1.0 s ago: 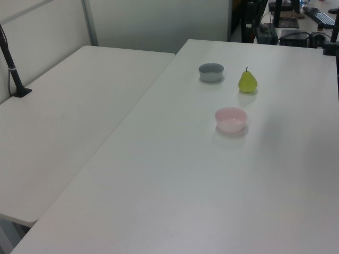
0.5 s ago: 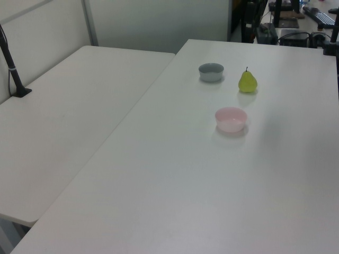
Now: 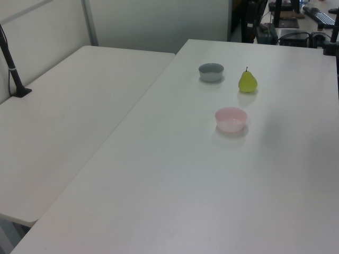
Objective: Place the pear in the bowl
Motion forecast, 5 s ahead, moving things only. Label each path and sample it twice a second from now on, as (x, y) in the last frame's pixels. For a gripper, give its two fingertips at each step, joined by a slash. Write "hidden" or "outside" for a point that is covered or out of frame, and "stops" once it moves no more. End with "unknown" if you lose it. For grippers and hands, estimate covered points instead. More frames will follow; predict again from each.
green pear: (247, 83) (247, 83) (247, 83) (247, 83) (247, 83) (247, 82) (248, 78) (252, 61) (256, 46) (257, 32) (254, 33)
gripper: (256, 27)/(250, 34) (261, 21)/(261, 30) (263, 31)/(262, 41) (256, 52)/(254, 61) (253, 68)/(250, 78) (250, 77)/(248, 87) (249, 79)/(247, 87) (254, 63)/(252, 70) (257, 45)/(255, 51) (261, 31)/(259, 36) (255, 29)/(253, 35)

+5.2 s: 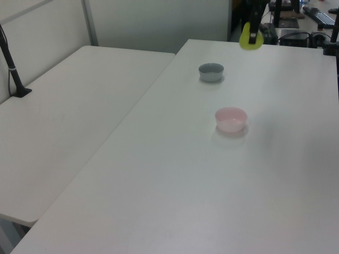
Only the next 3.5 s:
green pear: (251, 37) (241, 73) (234, 100) (231, 111) (231, 115) stops
gripper: (253, 37)/(252, 44) (243, 75)/(242, 82) (233, 102)/(233, 111) (231, 110)/(231, 119) (230, 104)/(228, 116) (238, 67)/(234, 76) (256, 31)/(250, 38) (259, 26)/(253, 34)

